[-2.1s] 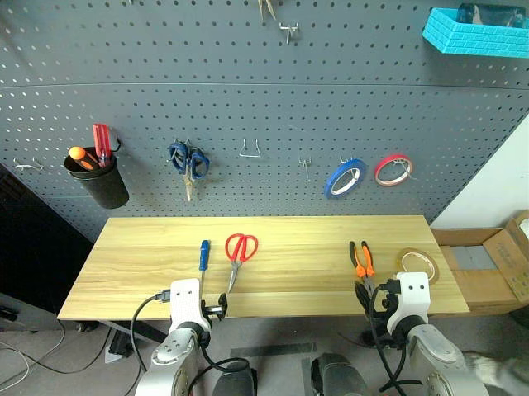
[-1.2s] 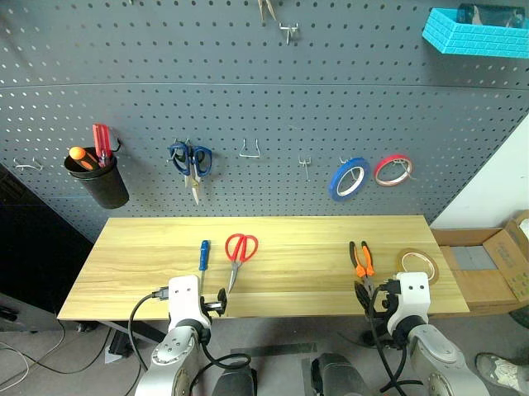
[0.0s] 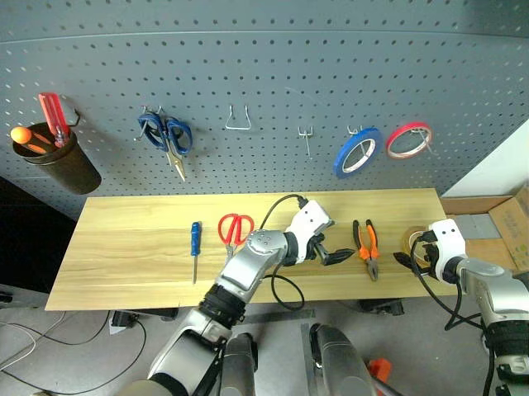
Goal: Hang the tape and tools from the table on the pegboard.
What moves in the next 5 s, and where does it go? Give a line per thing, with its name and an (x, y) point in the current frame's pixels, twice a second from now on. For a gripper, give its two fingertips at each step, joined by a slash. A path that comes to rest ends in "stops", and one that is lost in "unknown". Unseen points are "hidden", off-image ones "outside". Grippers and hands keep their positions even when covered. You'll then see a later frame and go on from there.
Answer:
yellow tape roll: (422, 246) (424, 239) (423, 233) (415, 220) (324, 177) (315, 174) (315, 179) (316, 185) (312, 181) (317, 173) (313, 158)
orange and black pliers: (367, 248) (369, 244) (369, 243) (364, 255) (366, 271) (369, 273) (369, 274) (370, 276) (370, 276) (372, 265) (369, 252)
red scissors: (234, 240) (233, 236) (232, 236) (233, 249) (244, 257) (247, 258) (248, 259) (250, 260) (250, 260) (247, 252) (237, 244)
blue screwdriver: (195, 250) (193, 245) (194, 245) (198, 259) (209, 262) (213, 263) (215, 263) (216, 264) (216, 264) (212, 258) (199, 253)
left gripper: (332, 223)/(355, 251) (351, 224)/(374, 254) (354, 224)/(378, 255) (313, 223)/(337, 253) (241, 228)/(274, 243) (237, 213)/(270, 226) (238, 206)/(272, 220) (240, 200)/(273, 214) (237, 202)/(271, 215) (260, 252)/(286, 276) (266, 252)/(288, 281)
right gripper: (393, 253)/(429, 234) (399, 245)/(422, 233) (402, 239)/(411, 234) (387, 236)/(396, 229) (301, 201)/(309, 192) (294, 196)/(301, 187) (295, 200)/(303, 192) (297, 204)/(304, 196) (310, 210)/(337, 199) (331, 252)/(367, 238) (365, 241)/(393, 237)

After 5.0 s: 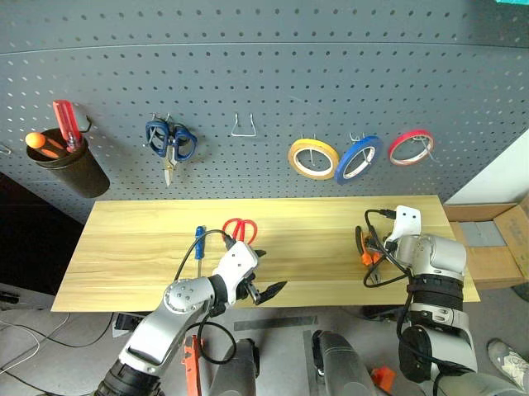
yellow tape roll: (313, 158) (306, 154) (304, 153) (309, 153) (314, 152) (314, 152) (311, 152) (310, 154) (319, 164) (320, 183) (318, 175)
orange and black pliers: (369, 252) (365, 250) (365, 250) (366, 250) (367, 249) (367, 249) (365, 250) (345, 244) (278, 161) (265, 77) (279, 75)
red scissors: (237, 244) (236, 241) (236, 241) (237, 239) (237, 239) (237, 239) (237, 239) (238, 239) (247, 243) (250, 257) (244, 254)
blue screwdriver: (199, 253) (198, 250) (199, 250) (199, 248) (199, 248) (199, 248) (199, 248) (200, 248) (210, 250) (216, 261) (209, 261)
left gripper: (266, 252)/(288, 281) (266, 262)/(289, 292) (266, 258)/(289, 287) (264, 258)/(287, 286) (264, 257)/(287, 285) (264, 257)/(287, 286) (266, 259)/(289, 288) (258, 262)/(285, 292) (225, 232)/(263, 255) (209, 175)/(249, 191) (231, 176)/(266, 190)
right gripper: (365, 241)/(393, 237) (358, 235)/(381, 231) (354, 221)/(382, 213) (343, 228)/(374, 219) (345, 225)/(373, 220) (345, 226)/(372, 222) (349, 232)/(366, 228) (327, 226)/(346, 220) (258, 154)/(283, 145) (243, 60)/(273, 62) (259, 60)/(287, 64)

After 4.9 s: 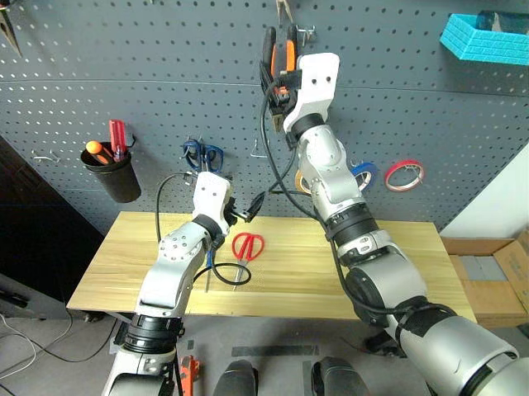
yellow tape roll: (317, 178) (324, 163) (322, 153) (322, 150) (319, 148) (308, 148) (305, 149) (303, 149) (306, 150) (313, 170) (314, 178)
orange and black pliers: (280, 78) (272, 63) (269, 74) (260, 93) (252, 101) (238, 104) (235, 107) (235, 107) (241, 108) (260, 131) (261, 141)
red scissors: (245, 257) (244, 243) (244, 237) (243, 234) (241, 233) (232, 236) (231, 238) (226, 238) (222, 240) (204, 211) (193, 167)
blue screwdriver: (209, 263) (207, 251) (207, 244) (205, 242) (202, 242) (194, 245) (193, 248) (193, 248) (196, 247) (208, 256) (210, 262)
left gripper: (230, 177)/(265, 191) (234, 175)/(269, 186) (220, 181)/(256, 194) (213, 185)/(250, 198) (214, 196)/(251, 207) (212, 243)/(252, 249) (223, 249)/(239, 252) (219, 253)/(224, 254) (212, 255)/(217, 257) (187, 232)/(195, 234) (179, 189)/(186, 191)
right gripper: (261, 64)/(288, 68) (250, 44)/(280, 51) (250, 53)/(279, 59) (239, 96)/(269, 95) (239, 184)/(270, 160) (274, 255)/(288, 213) (275, 302)/(274, 251) (275, 298)/(273, 247) (292, 289)/(294, 242) (292, 247)/(311, 202) (279, 209)/(299, 170)

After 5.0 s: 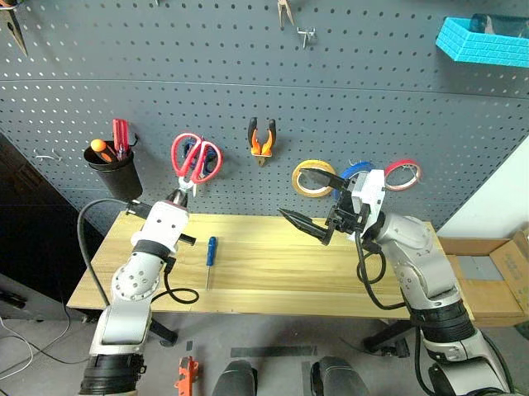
yellow tape roll: (314, 178) (316, 178) (312, 171) (309, 153) (310, 143) (312, 144) (317, 153) (324, 169) (321, 165) (317, 160) (313, 156)
orange and black pliers: (261, 141) (261, 141) (254, 134) (247, 111) (240, 97) (241, 98) (254, 108) (269, 128) (261, 125) (256, 119) (251, 114)
red scissors: (193, 167) (197, 176) (190, 167) (176, 144) (164, 134) (166, 135) (180, 140) (202, 153) (190, 151) (184, 148) (178, 145)
blue screwdriver: (210, 262) (210, 262) (206, 259) (199, 248) (194, 242) (194, 235) (174, 208) (81, 95) (81, 54) (78, 92) (83, 131)
left gripper: (179, 189)/(186, 191) (184, 199)/(191, 200) (167, 217)/(210, 221) (177, 239)/(221, 244) (173, 230)/(209, 233) (188, 233)/(197, 233) (168, 199)/(181, 200) (72, 82)/(93, 86) (71, 54)/(91, 56) (61, 83)/(91, 85) (56, 113)/(99, 116)
right gripper: (279, 209)/(299, 170) (279, 210)/(300, 172) (281, 226)/(303, 186) (265, 264)/(277, 220) (259, 262)/(272, 219) (257, 259)/(269, 216) (254, 245)/(265, 200) (226, 186)/(250, 143) (215, 161)/(242, 122) (221, 168)/(246, 129) (228, 173)/(253, 136)

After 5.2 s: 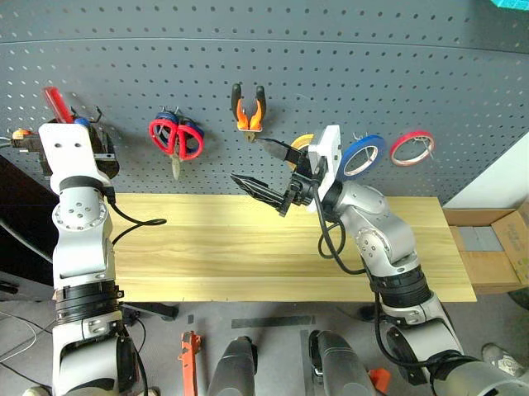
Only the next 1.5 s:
yellow tape roll: (312, 154) (314, 161) (316, 169) (317, 177)
orange and black pliers: (249, 112) (253, 120) (260, 130) (264, 139)
red scissors: (176, 144) (182, 149) (193, 157) (201, 164)
blue screwdriver: (85, 147) (94, 147) (112, 151) (126, 158)
left gripper: (55, 125)/(102, 128) (95, 159)/(155, 162) (160, 200)/(212, 203) (201, 225)/(247, 228)
right gripper: (231, 175)/(255, 139) (262, 190)/(291, 161) (301, 207)/(335, 188) (335, 223)/(373, 214)

